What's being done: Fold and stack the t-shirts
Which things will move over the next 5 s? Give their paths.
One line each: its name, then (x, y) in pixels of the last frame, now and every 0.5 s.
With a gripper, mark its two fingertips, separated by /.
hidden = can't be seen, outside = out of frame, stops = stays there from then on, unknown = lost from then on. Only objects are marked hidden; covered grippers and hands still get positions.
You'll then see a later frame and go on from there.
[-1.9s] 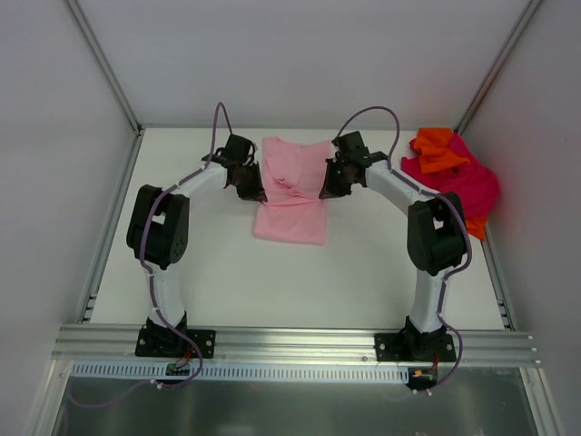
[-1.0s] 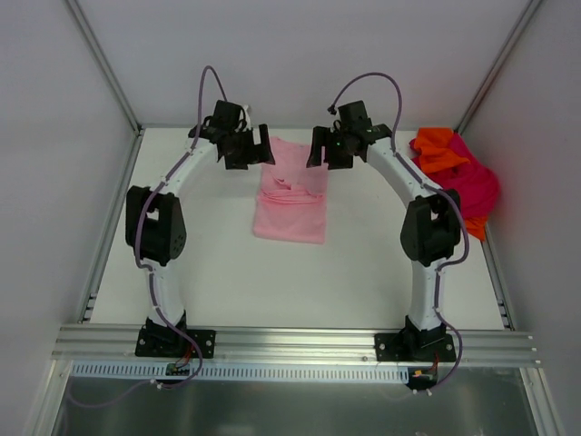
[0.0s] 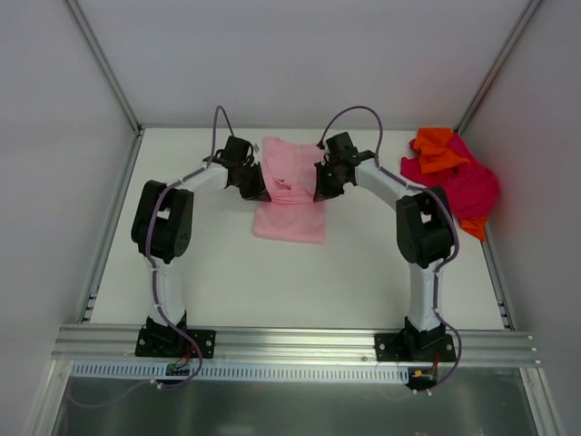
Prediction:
robot's left gripper: (270, 200)/(271, 199) (268, 183)/(268, 183) (258, 169)/(267, 166) (259, 192)/(263, 190) (262, 184)/(267, 183) (238, 175)/(261, 170) (233, 246)/(255, 241) (244, 240)/(259, 236) (251, 232)/(261, 229) (257, 230)/(260, 229) (259, 231)/(260, 231)
robot's right gripper: (315, 200)/(315, 200) (313, 179)/(314, 179) (318, 155)/(320, 154) (322, 194)/(323, 194) (318, 183)/(320, 183) (314, 158)/(338, 156) (330, 257)/(353, 260) (325, 247)/(342, 250) (321, 237)/(332, 240) (320, 236)/(325, 237) (323, 239)/(323, 239)

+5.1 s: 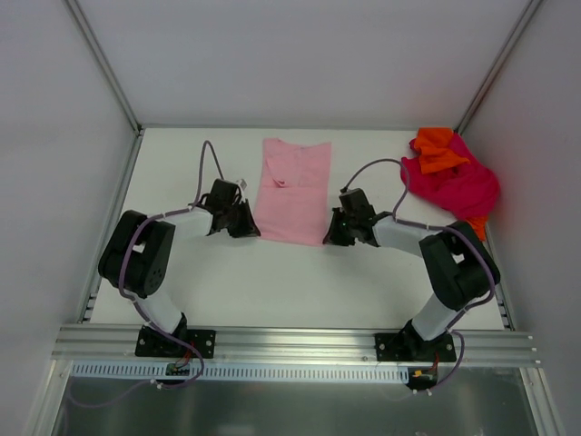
pink t-shirt: (293, 193) (294, 214) (293, 230) (292, 222) (292, 218) (291, 220) (289, 214) (289, 214) (289, 214) (289, 211) (293, 201)
robot's left gripper: (258, 234)/(259, 233) (260, 262)/(261, 262) (257, 275)/(258, 275) (252, 243)/(253, 243) (250, 217)/(251, 217) (256, 207)/(257, 207) (256, 193)/(259, 192) (248, 160)/(266, 155) (258, 203)/(259, 203) (267, 191)/(267, 191) (265, 176)/(273, 173)
robot's right gripper: (325, 241)/(325, 241) (335, 263)/(335, 263) (339, 274)/(339, 274) (343, 250)/(343, 250) (338, 215)/(338, 215) (331, 206)/(331, 206) (324, 190)/(324, 190) (320, 153)/(334, 154) (311, 206)/(311, 206) (315, 202)/(315, 202) (320, 182)/(321, 182)

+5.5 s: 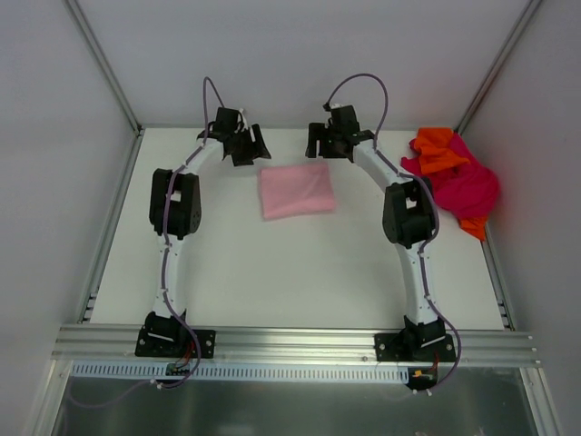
pink t-shirt: (297, 191) (297, 191) (298, 192) (298, 193) (298, 193) (298, 193) (298, 193) (298, 193) (298, 193) (297, 192) (283, 189)
robot's left gripper: (253, 162)/(270, 156) (236, 170)/(255, 164) (249, 197)/(266, 190) (257, 170)/(276, 162) (240, 195)/(267, 184) (239, 199)/(266, 187) (238, 202)/(265, 190) (241, 201)/(267, 190) (254, 201)/(274, 191) (266, 196)/(271, 193) (253, 186)/(254, 185)
robot's right gripper: (307, 155)/(327, 155) (326, 156)/(337, 156) (337, 211)/(341, 211) (329, 181)/(350, 179) (322, 169)/(348, 172) (328, 172)/(353, 175) (340, 177)/(340, 177) (346, 175)/(375, 178) (356, 181)/(386, 183) (358, 178)/(387, 181) (360, 170)/(390, 173)

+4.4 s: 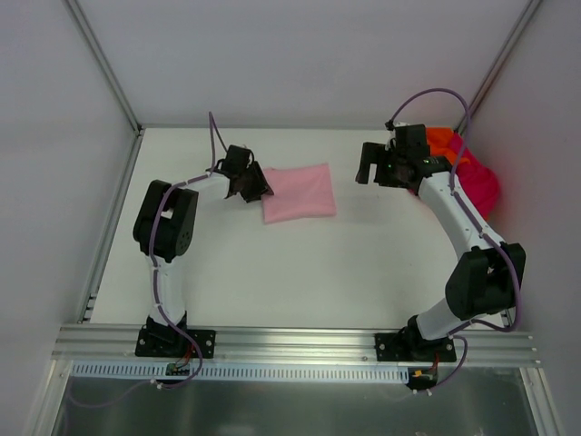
pink t-shirt: (298, 193) (291, 192) (223, 165) (192, 158) (173, 156) stops
robot's left gripper: (264, 197)/(272, 193) (260, 189)/(261, 189) (197, 161)/(198, 160) (164, 155)/(165, 154) (144, 153)/(146, 153) (125, 162)/(151, 151) (141, 143)/(172, 132) (176, 193)/(207, 184) (157, 169)/(179, 156) (162, 148)/(165, 146) (207, 171)/(221, 167)
robot's right gripper: (358, 179)/(387, 182) (360, 172)/(390, 175) (364, 164)/(395, 166) (366, 161)/(397, 163) (363, 157)/(393, 159) (356, 153)/(386, 155) (344, 140)/(373, 140) (338, 158)/(364, 158) (333, 171)/(359, 171) (332, 162)/(358, 161) (334, 157)/(361, 156)

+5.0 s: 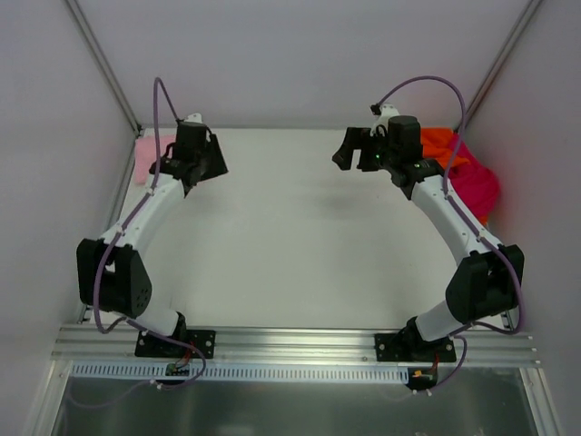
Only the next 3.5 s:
robot's left gripper: (207, 171)/(221, 167) (253, 192)/(278, 188) (271, 172)/(300, 170) (229, 163)/(263, 164) (198, 165)/(228, 154) (199, 168)/(229, 158) (201, 170)/(230, 161) (200, 173)/(229, 164)
robot's right gripper: (334, 157)/(361, 156) (368, 168)/(399, 175) (413, 163)/(446, 173) (389, 162)/(420, 171) (366, 172)/(398, 178) (358, 175)/(391, 179) stops

